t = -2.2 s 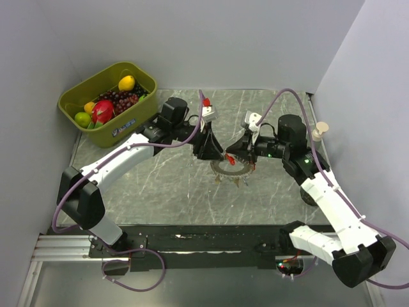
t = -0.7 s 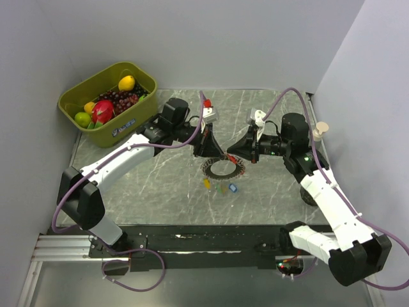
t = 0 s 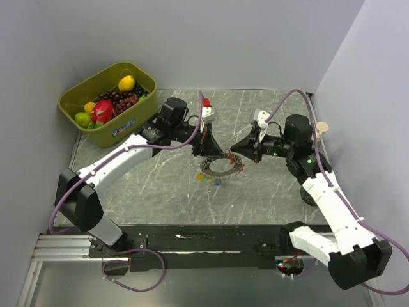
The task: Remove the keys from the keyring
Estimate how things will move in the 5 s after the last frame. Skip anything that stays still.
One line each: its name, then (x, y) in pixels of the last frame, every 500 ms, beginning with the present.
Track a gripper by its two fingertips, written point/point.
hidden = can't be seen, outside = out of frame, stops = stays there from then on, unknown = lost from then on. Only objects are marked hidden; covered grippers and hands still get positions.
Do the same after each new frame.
large metal keyring with colored key tags: (222, 167) (228, 167) (228, 172) (225, 174) (223, 176) (225, 179) (224, 178) (225, 178) (221, 179) stops
robot's left gripper: (222, 155)/(223, 155) (222, 150)/(223, 158) (221, 149)/(221, 155) (221, 154)/(219, 159) (224, 156)/(222, 160) (225, 162)/(224, 164) (225, 163)/(223, 166) (226, 160)/(225, 162) stops
robot's right gripper: (231, 148)/(231, 148) (229, 151)/(229, 151) (229, 154)/(229, 154) (228, 157)/(228, 157) (226, 160)/(226, 160) (227, 160)/(227, 160) (227, 156)/(227, 156) stops

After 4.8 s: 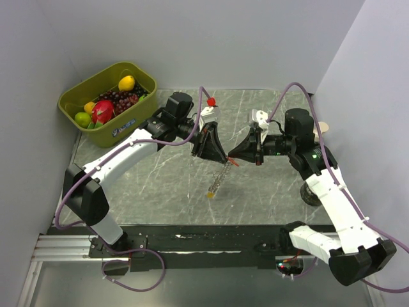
robot's right gripper: (229, 153)/(229, 153) (229, 154)/(229, 154) (229, 154)/(229, 154) (230, 153)/(230, 153) (230, 154)/(230, 154) (230, 153)/(230, 153) (235, 153)/(235, 153) (235, 155)/(235, 155) (232, 166)/(232, 164) (233, 159)/(234, 155) (228, 157)/(229, 152)

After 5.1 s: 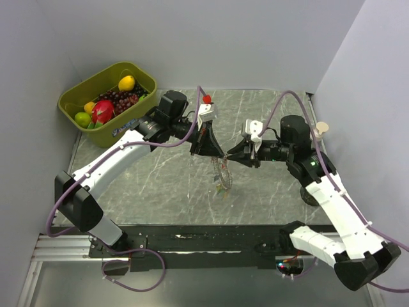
large metal keyring with colored key tags: (222, 175) (222, 176) (225, 176) (227, 176) (229, 176) (230, 178) (231, 179) (227, 177) (226, 180) (227, 177) (226, 176)
robot's left gripper: (223, 156)/(223, 156) (223, 156)/(223, 156) (224, 152)/(223, 158) (226, 151)/(225, 158) (229, 156)/(229, 162) (231, 159)/(231, 161) (232, 160)/(232, 160) (228, 159)/(228, 159) (227, 161)/(227, 161) (226, 157)/(226, 157) (227, 157)/(227, 157)
robot's right gripper: (227, 157)/(227, 153) (225, 156)/(225, 156) (231, 154)/(231, 154) (233, 161)/(233, 161) (232, 160)/(232, 160) (232, 160)/(232, 160) (234, 160)/(235, 159) (237, 164)/(238, 157) (234, 162)/(235, 156) (234, 164)/(234, 161) (233, 160)/(234, 156)

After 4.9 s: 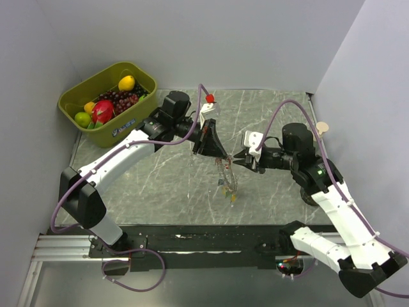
robot's left gripper: (227, 157)/(227, 157) (227, 157)/(227, 157) (226, 157)/(226, 157) (226, 157)/(226, 157) (226, 158)/(226, 158) (225, 158)/(225, 158) (225, 158)/(225, 158) (225, 156)/(224, 160) (226, 149)/(226, 155) (232, 159)/(232, 163) (232, 162)/(232, 163)

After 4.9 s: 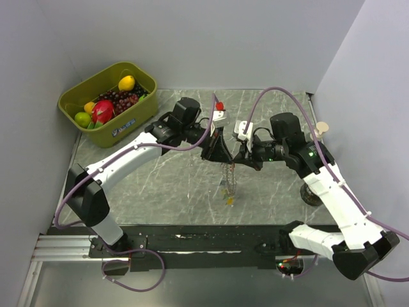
large metal keyring with colored key tags: (229, 180) (231, 182) (228, 175) (229, 172) (229, 169) (231, 167) (230, 170) (232, 169) (229, 168) stops
robot's left gripper: (232, 161)/(232, 162) (233, 164)/(233, 164) (232, 157)/(232, 157) (234, 152)/(234, 152) (235, 150)/(235, 150) (234, 147)/(234, 147) (234, 147)/(234, 147) (234, 147)/(234, 147) (234, 146)/(234, 146) (228, 146)/(228, 146) (232, 144)/(232, 144)
robot's right gripper: (233, 161)/(233, 161) (234, 165)/(235, 160) (241, 168)/(242, 156) (238, 163)/(239, 156) (238, 161)/(239, 155) (239, 157)/(241, 149) (239, 150)/(239, 150) (238, 152)/(238, 152) (237, 153)/(237, 153) (239, 156)/(240, 150) (236, 155)/(237, 148)

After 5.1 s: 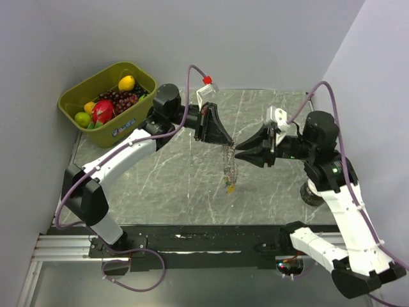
large metal keyring with colored key tags: (229, 166) (228, 167) (228, 169) (228, 170) (229, 171) (229, 172) (229, 173) (228, 173) (228, 174) (230, 175) (233, 176)
robot's left gripper: (233, 144)/(233, 144) (232, 148)/(232, 148) (232, 149)/(232, 149) (231, 150)/(231, 150) (231, 151)/(231, 151) (231, 152)/(231, 152) (232, 152)/(232, 152) (232, 152)/(232, 152) (233, 152)/(233, 152) (233, 146)/(230, 152) (229, 136)/(230, 145)
robot's right gripper: (235, 155)/(236, 147) (236, 151)/(237, 144) (235, 153)/(236, 147) (234, 153)/(234, 148) (236, 153)/(235, 146) (235, 153)/(235, 149) (236, 157)/(235, 152) (235, 157)/(235, 152) (234, 154)/(234, 153) (235, 155)/(235, 155) (237, 161)/(237, 161)

